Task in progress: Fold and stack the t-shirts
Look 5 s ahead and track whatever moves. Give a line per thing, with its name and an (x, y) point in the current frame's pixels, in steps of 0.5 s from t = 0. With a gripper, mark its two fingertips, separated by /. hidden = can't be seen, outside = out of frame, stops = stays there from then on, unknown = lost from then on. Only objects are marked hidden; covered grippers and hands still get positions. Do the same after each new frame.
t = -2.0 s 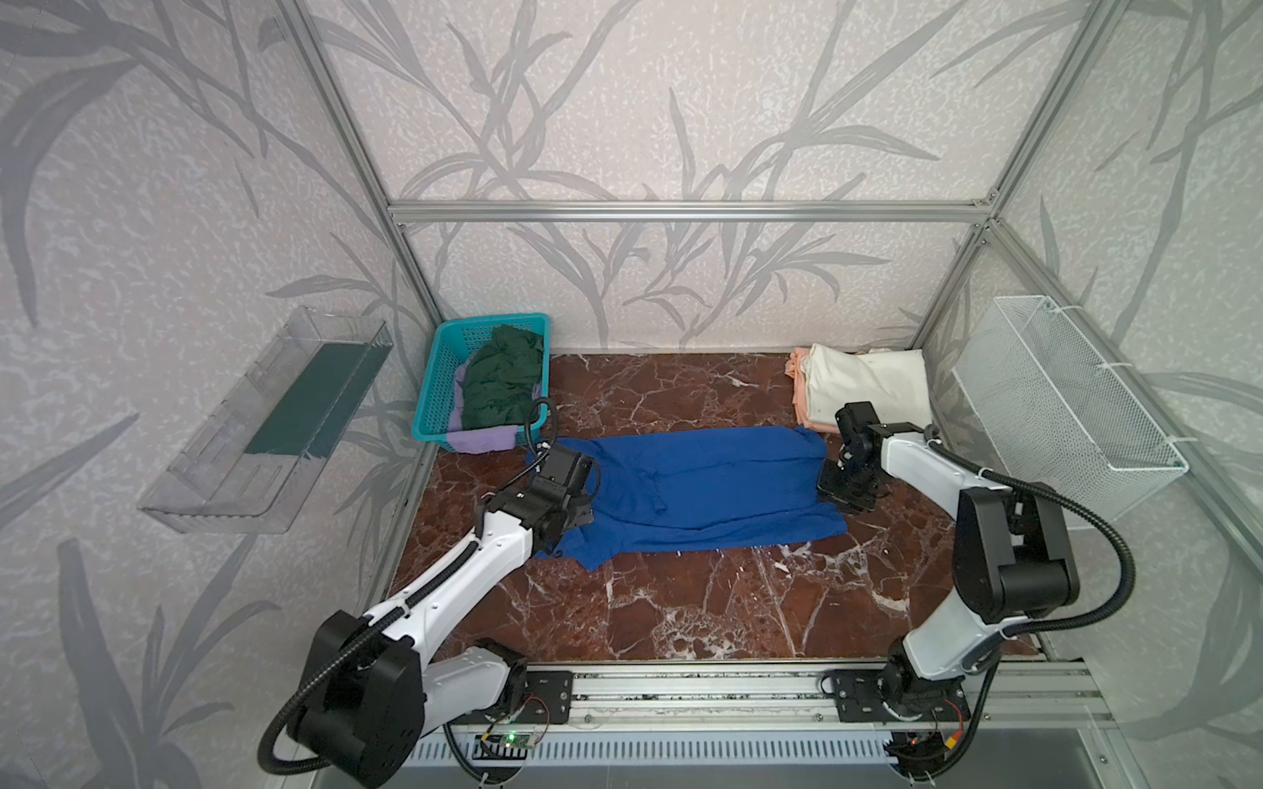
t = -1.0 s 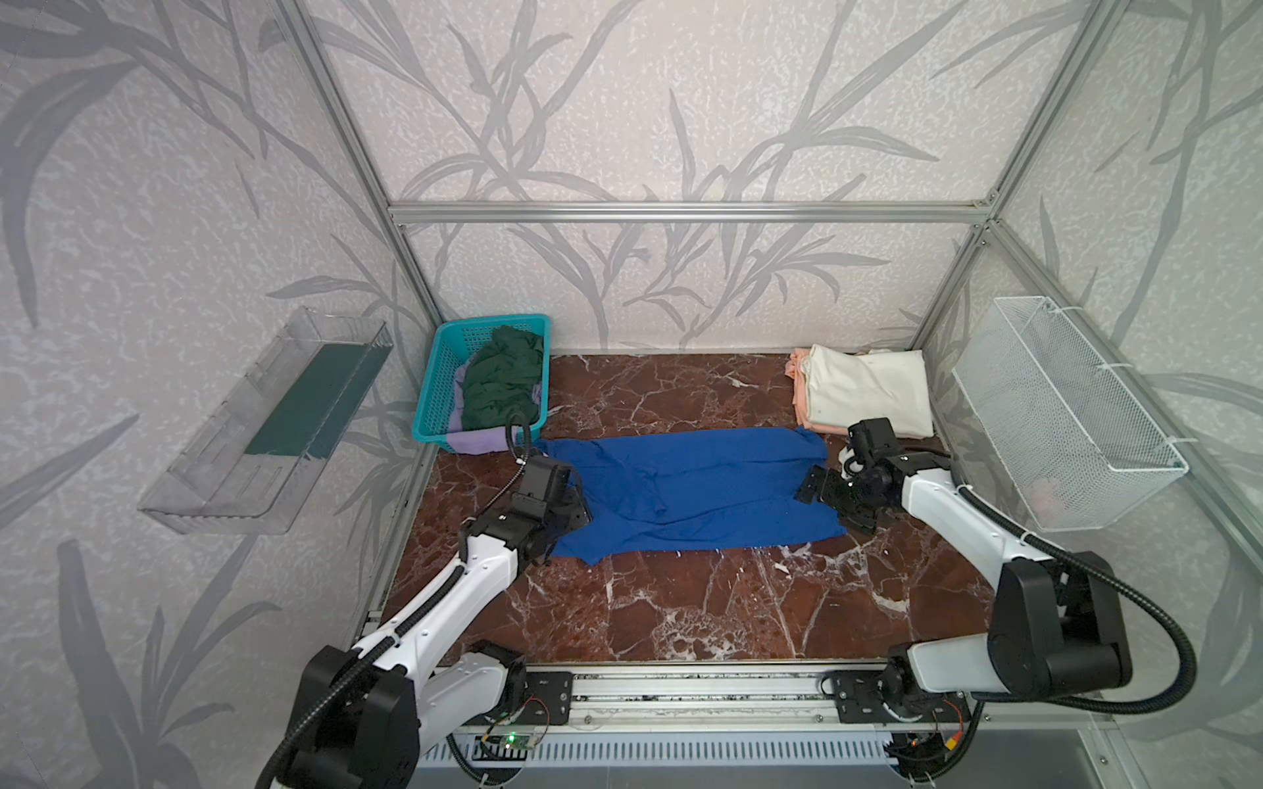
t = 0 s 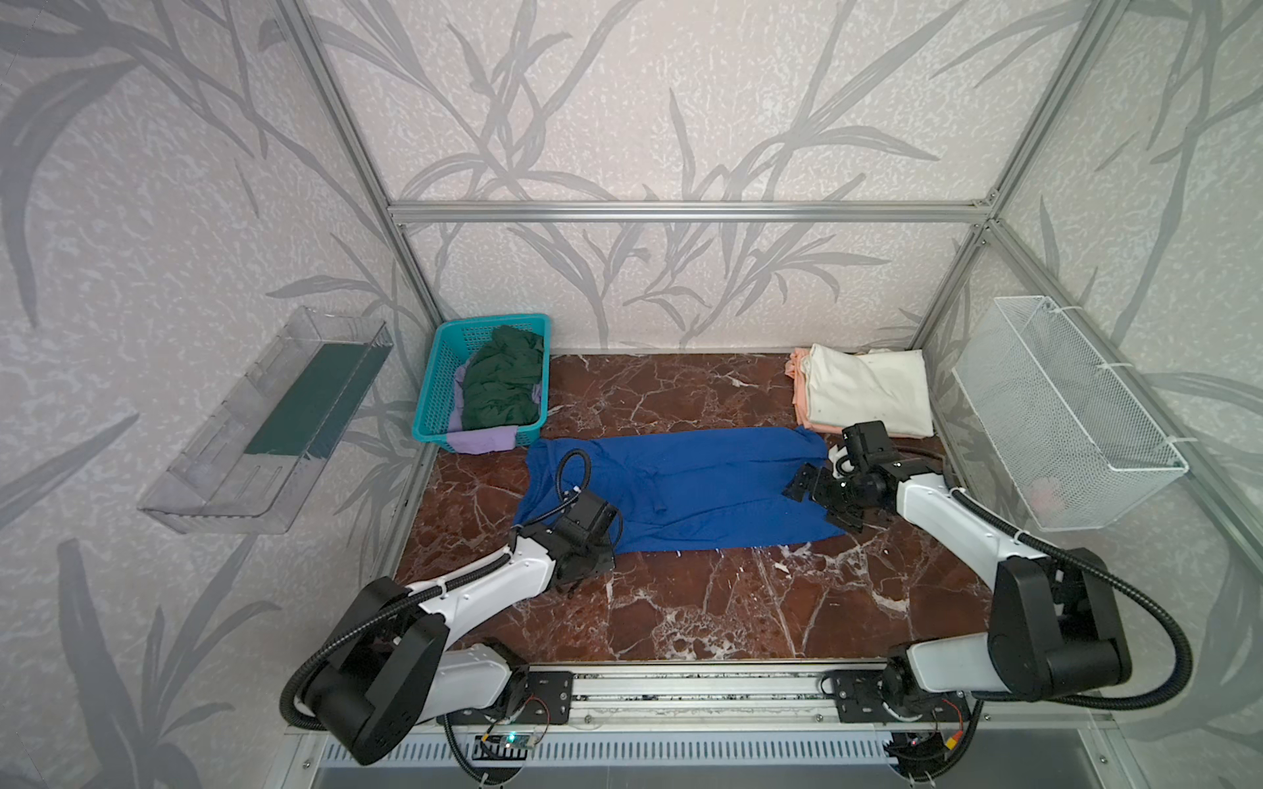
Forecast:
blue printed t-shirt: (683, 491) (683, 491) (683, 491) (683, 491) (683, 491) (684, 489) (692, 479) (711, 470) (704, 476) stops
left gripper: (604, 568)/(596, 562) (606, 561)/(599, 555) (624, 534)/(615, 528) (642, 508)/(631, 502) (637, 501)/(625, 495) (622, 511)/(609, 504) (639, 478)/(625, 474) (647, 431)/(633, 427) (643, 419)/(629, 415) (639, 408)/(626, 404) (638, 400)/(624, 396)
right gripper: (785, 495)/(797, 477) (788, 498)/(798, 480) (791, 501)/(800, 483) (794, 504)/(802, 486) (781, 505)/(786, 488) (748, 492)/(750, 477) (747, 498)/(750, 484) (755, 510)/(759, 496) (743, 530)/(747, 514) (729, 541)/(733, 525) (717, 545)/(721, 530)

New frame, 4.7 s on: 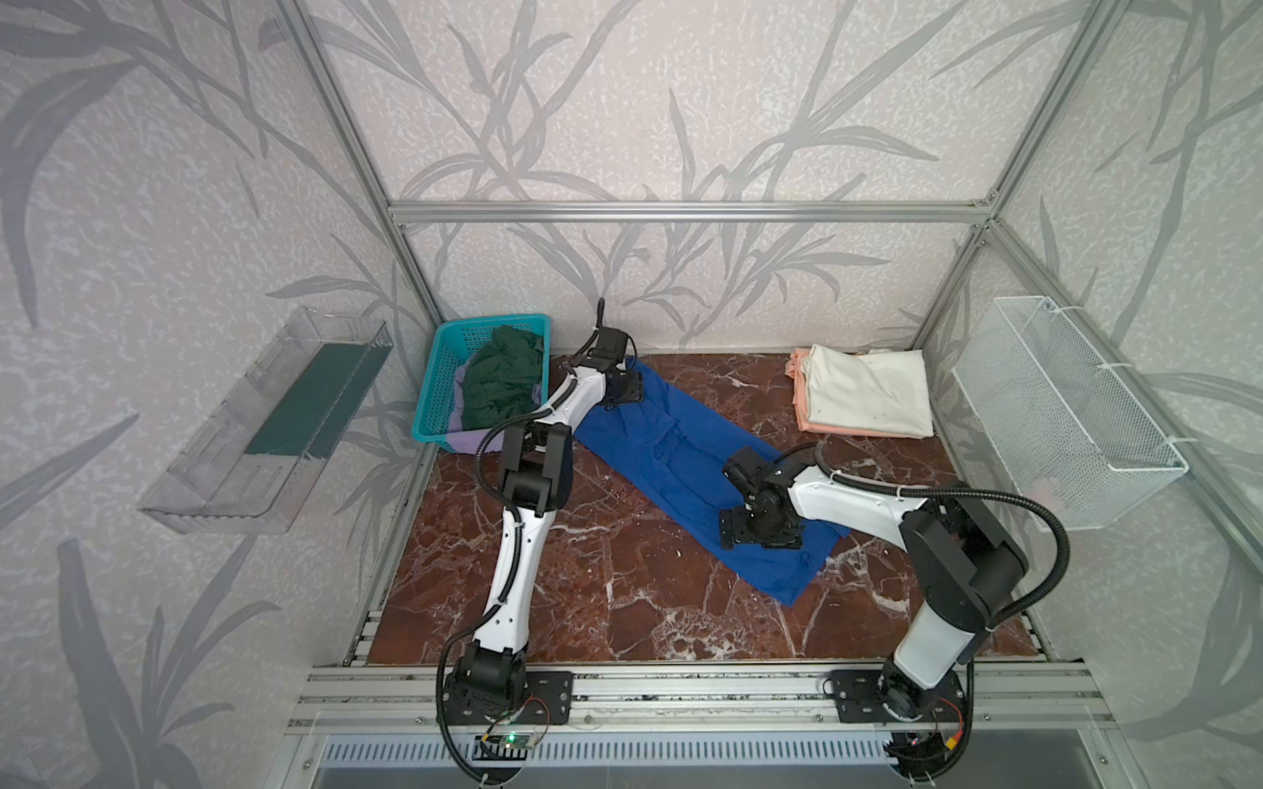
blue printed t-shirt: (699, 481) (697, 481) (696, 483) (692, 489) (691, 494) (691, 495) (692, 495) (693, 495) (698, 494) (719, 481) (736, 484)
left gripper: (639, 400)/(626, 396) (637, 399)/(623, 395) (635, 398)/(622, 394) (641, 395)/(627, 391) (646, 396)/(632, 392) (644, 400)/(630, 395) (638, 428)/(626, 421) (632, 456)/(622, 446) (630, 459)/(622, 451) (637, 454)/(629, 446) (654, 495)/(651, 477)
right gripper: (722, 542)/(726, 527) (713, 548)/(717, 532) (703, 555)/(706, 540) (691, 568)/(692, 552) (686, 574)/(686, 559) (687, 553)/(687, 536) (682, 496)/(680, 481) (677, 440)/(674, 426) (687, 431)/(683, 423) (718, 419)/(714, 411) (742, 438)/(743, 423)

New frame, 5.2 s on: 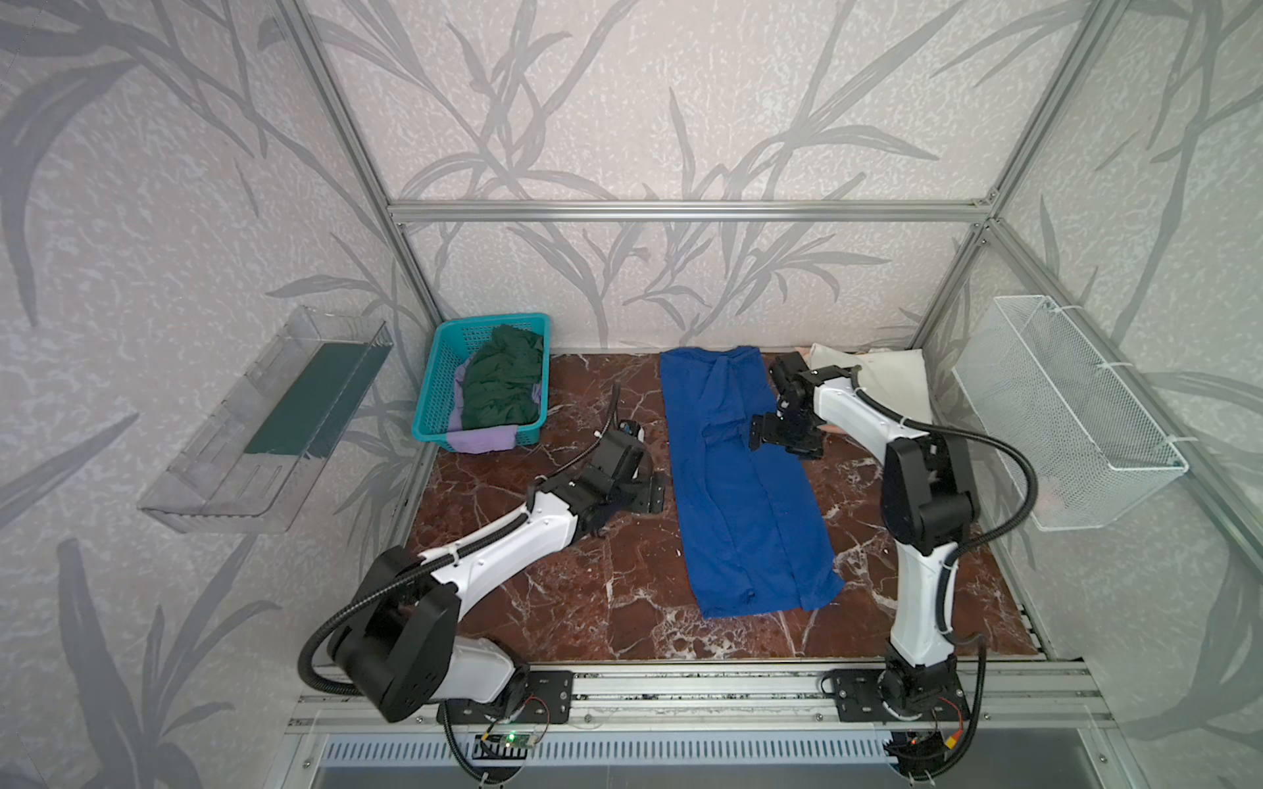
left gripper: (661, 511)/(659, 489) (677, 594)/(685, 572) (689, 610)/(697, 590) (699, 613)/(705, 598) (703, 611)/(707, 602) (704, 611)/(708, 605) (705, 608)/(708, 602) (705, 609)/(708, 603) (711, 615)/(715, 609) (706, 610)/(709, 604) (687, 610)/(691, 604)
right gripper: (752, 446)/(754, 428) (803, 554)/(807, 533) (821, 584)/(823, 564) (824, 588)/(828, 573) (822, 585)/(826, 573) (820, 583)/(824, 574) (821, 582)/(824, 574) (820, 582)/(823, 574) (821, 584)/(823, 576) (821, 587)/(823, 579) (812, 596)/(813, 588)

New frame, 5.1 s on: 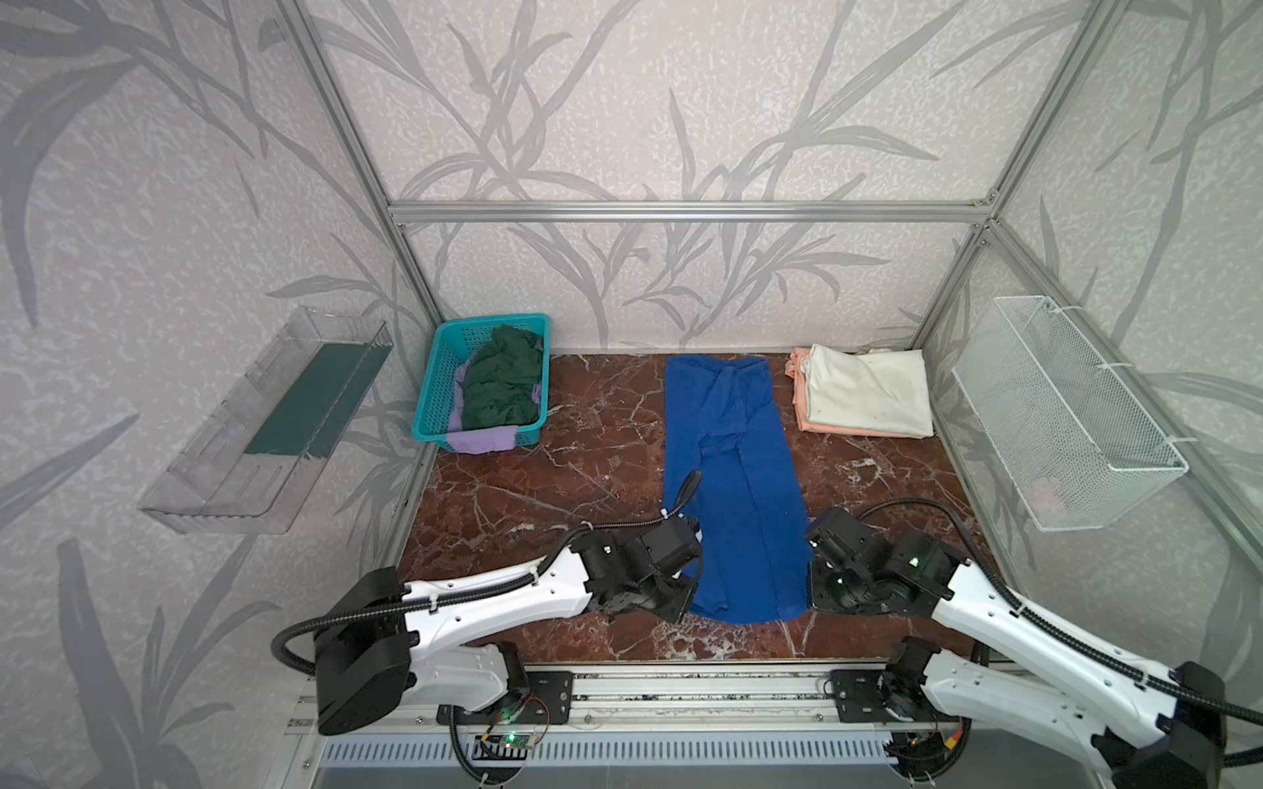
blue printed t-shirt: (736, 491) (732, 476) (732, 459) (730, 449) (729, 444) (728, 442) (728, 442) (728, 442) (728, 440) (722, 454) (715, 472)
left gripper: (685, 610)/(689, 604) (680, 569)/(684, 563) (685, 508)/(688, 502) (684, 462)/(686, 455) (682, 446)/(683, 435) (676, 454)/(676, 439) (665, 499)/(665, 481) (675, 511)/(676, 496) (678, 511)/(680, 503) (666, 521)/(668, 515) (651, 535)/(651, 527)
right gripper: (811, 598)/(811, 590) (804, 574)/(804, 566) (794, 514)/(795, 506) (782, 466)/(784, 458) (777, 450)/(779, 438) (781, 461)/(783, 446) (799, 515)/(801, 497) (792, 512)/(795, 497) (793, 510)/(795, 500) stops

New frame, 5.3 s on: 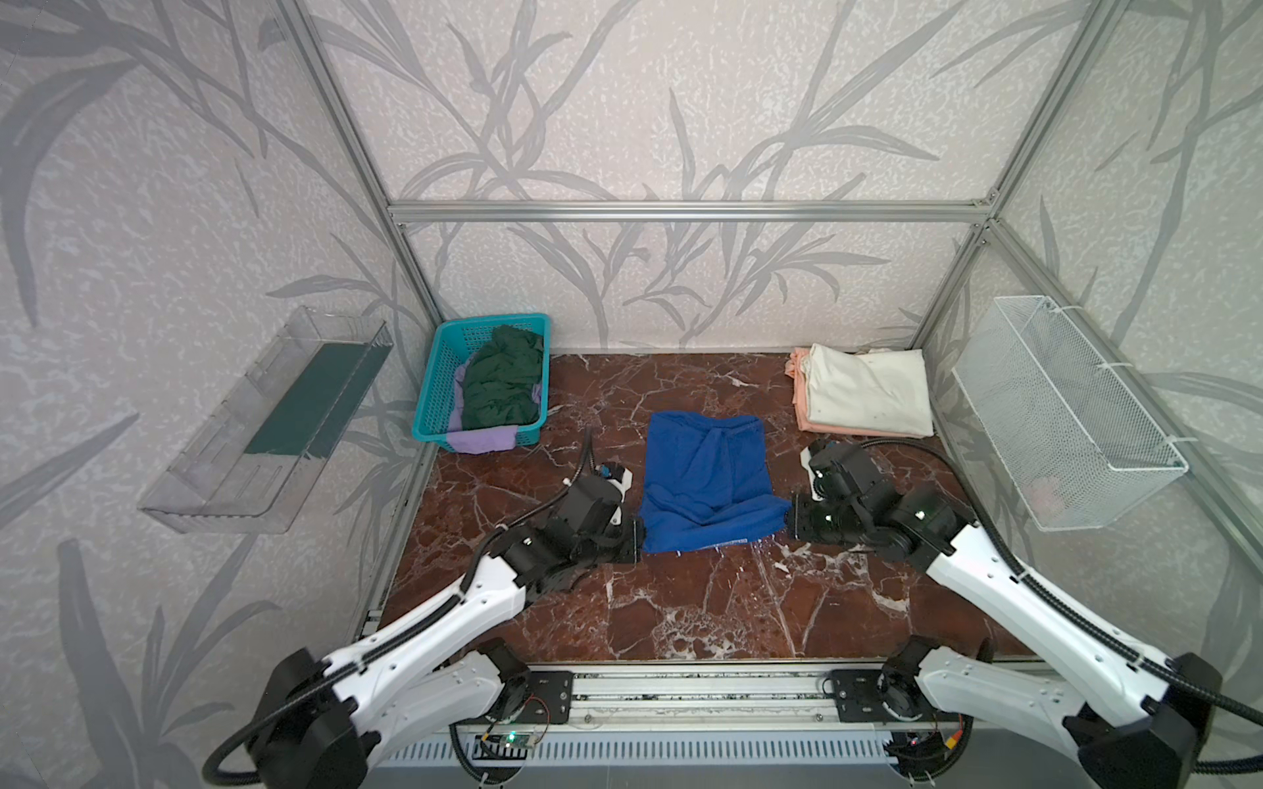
blue printed t-shirt: (710, 483) (703, 490) (699, 491) (698, 486) (698, 482) (697, 477) (697, 475) (704, 463) (722, 433) (740, 402) (800, 361)
left gripper: (641, 542)/(641, 535) (630, 530)/(630, 522) (624, 506)/(624, 498) (628, 480)/(628, 471) (635, 461)/(635, 452) (642, 442)/(642, 432) (637, 459)/(636, 445) (631, 484)/(629, 467) (634, 487)/(631, 470) stops
right gripper: (791, 519)/(791, 511) (788, 516)/(788, 508) (781, 499)/(781, 491) (773, 480)/(774, 471) (766, 471)/(768, 461) (759, 461)/(762, 450) (744, 467)/(749, 456) (737, 461)/(742, 449) (748, 419)/(753, 408) (760, 377)/(764, 367) (813, 341)/(817, 331)

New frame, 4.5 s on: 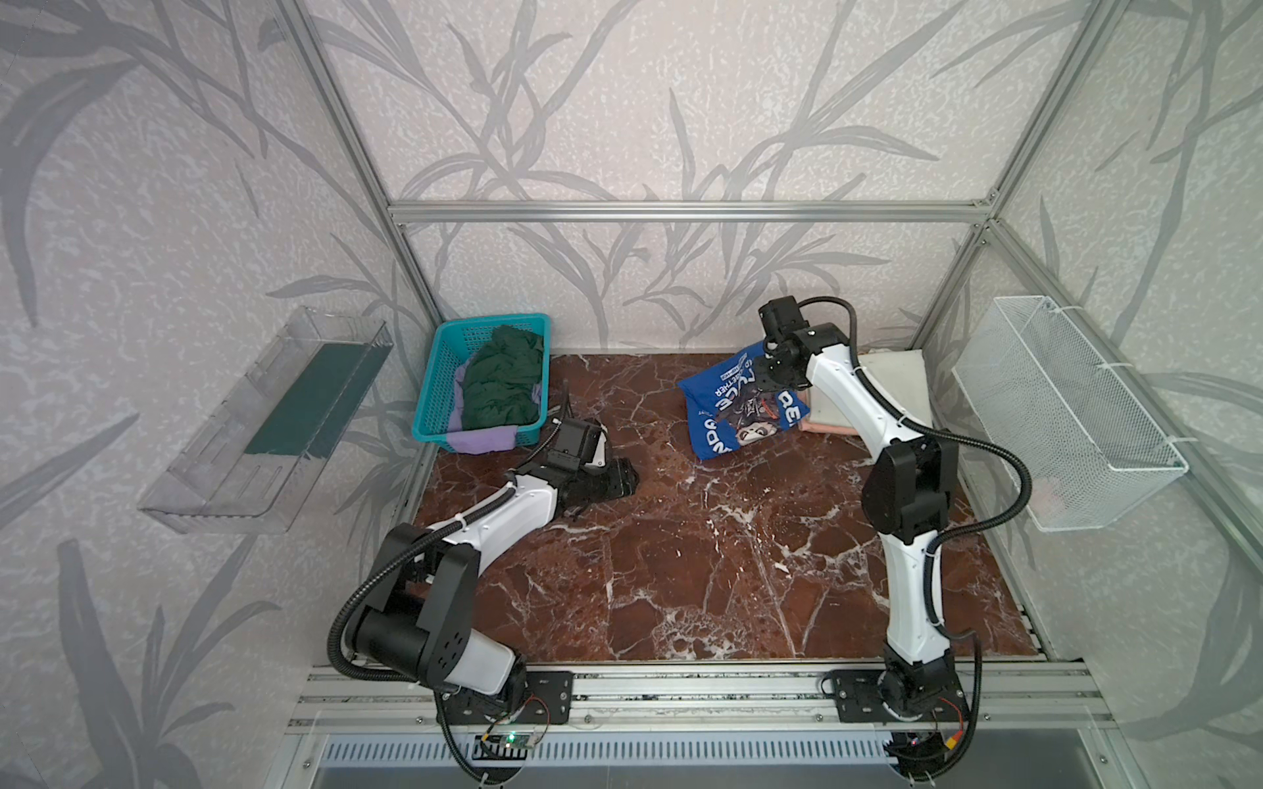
blue printed t-shirt: (740, 402) (800, 361) (833, 364) (850, 370) (857, 377) (863, 384) stops
left gripper: (637, 489)/(634, 473) (639, 490)/(635, 474) (639, 493)/(635, 477) (640, 491)/(636, 475) (641, 490)/(637, 475) (641, 489)/(637, 475) (619, 477)/(612, 463) (554, 486)/(538, 480) (539, 482)/(521, 478) stops
right gripper: (760, 377)/(764, 367) (813, 341)/(817, 331) (853, 343)/(857, 333) (864, 350)/(868, 340) (863, 356)/(867, 346) (860, 363)/(865, 352) (814, 411)/(815, 394) (805, 451)/(813, 436) (819, 468)/(830, 457) (819, 475)/(831, 466) (809, 491)/(821, 479)

